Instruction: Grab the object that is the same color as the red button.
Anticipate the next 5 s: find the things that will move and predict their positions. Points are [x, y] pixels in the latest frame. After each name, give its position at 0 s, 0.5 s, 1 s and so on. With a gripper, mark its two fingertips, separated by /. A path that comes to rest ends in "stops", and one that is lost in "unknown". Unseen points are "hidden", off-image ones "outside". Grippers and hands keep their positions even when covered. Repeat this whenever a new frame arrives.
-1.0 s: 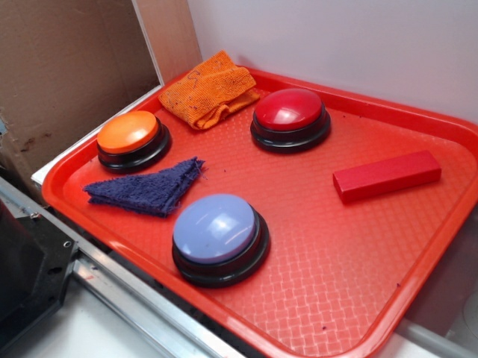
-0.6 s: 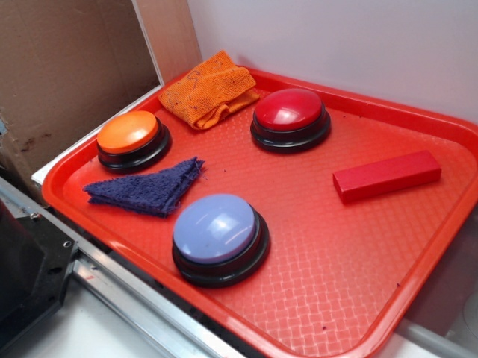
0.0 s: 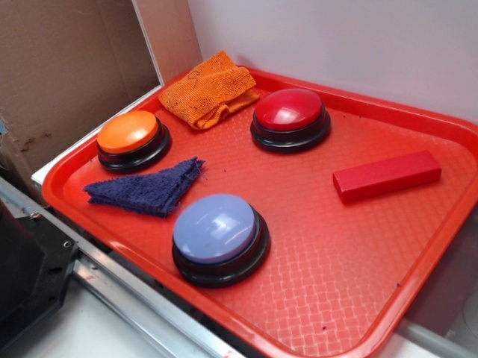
red rectangular block: [387, 177] [387, 177] [387, 177] [387, 177] [387, 177] [387, 177] [387, 177] [387, 177] [387, 177] [386, 173] [381, 154]
robot's right gripper: outside outside outside/[268, 6] [204, 38]/[237, 54] [308, 83]/[334, 105] [363, 127]/[383, 155] [372, 141]/[391, 175] [368, 132]/[389, 164] [375, 142]/[393, 177] [366, 170]/[383, 207] [366, 176]/[380, 204]

